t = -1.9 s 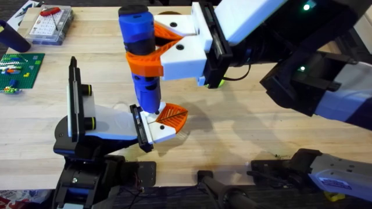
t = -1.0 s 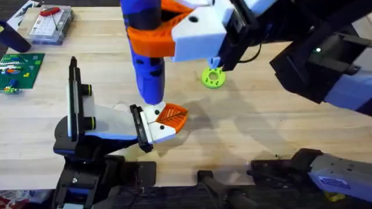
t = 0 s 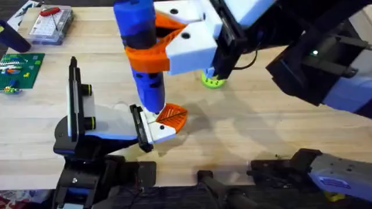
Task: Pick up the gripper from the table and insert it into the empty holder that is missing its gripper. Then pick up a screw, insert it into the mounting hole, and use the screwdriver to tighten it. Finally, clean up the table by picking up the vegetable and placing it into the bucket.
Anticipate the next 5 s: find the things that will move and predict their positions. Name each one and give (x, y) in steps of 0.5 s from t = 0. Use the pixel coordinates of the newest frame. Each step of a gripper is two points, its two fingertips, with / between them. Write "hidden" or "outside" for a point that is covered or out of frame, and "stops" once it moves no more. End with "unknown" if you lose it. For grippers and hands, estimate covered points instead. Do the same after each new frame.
blue electric screwdriver: (144, 51) (143, 50) (143, 50) (143, 52) (143, 55) (140, 58) stops
robot's right gripper: (123, 46)/(123, 44) (124, 53)/(124, 52) (122, 48)/(122, 47) (123, 51)/(123, 50) (123, 51)/(123, 50) (121, 54)/(121, 53) (120, 54)/(120, 52) (113, 43)/(112, 42) (116, 52)/(116, 51) (118, 55)/(118, 54) (118, 56)/(118, 54)

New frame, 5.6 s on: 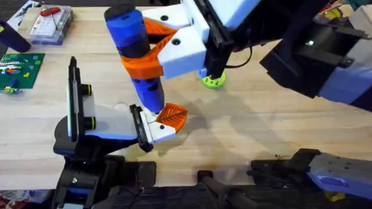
blue electric screwdriver: (138, 58) (137, 59) (137, 59) (137, 59) (137, 60) (137, 61) (154, 47) (176, 30) (263, 32) (274, 46) (267, 63)
robot's right gripper: (118, 56)/(118, 54) (118, 57)/(117, 55) (118, 58)/(118, 57) (118, 58)/(117, 57) (118, 59)/(117, 57) (117, 60)/(117, 58) (114, 55)/(114, 54) (151, 2)/(152, 1) (253, 20)/(254, 19) (263, 43)/(263, 42) (252, 64)/(252, 64)

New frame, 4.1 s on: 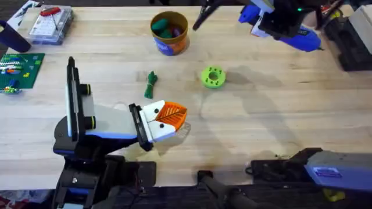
blue electric screwdriver: (281, 32) (273, 49) (265, 67) stops
robot's left gripper: (187, 111)/(187, 111) (187, 111)/(187, 111) (186, 109)/(187, 112) (176, 91)/(193, 118) (154, 65)/(181, 84) (139, 55)/(167, 61) (132, 58)/(160, 63) stops
robot's right gripper: (259, 22)/(260, 21) (260, 50)/(260, 49) (251, 67)/(253, 61) (254, 61)/(265, 37) (271, 26)/outside (280, 50)/(318, 28) (269, 78)/(301, 61) stops

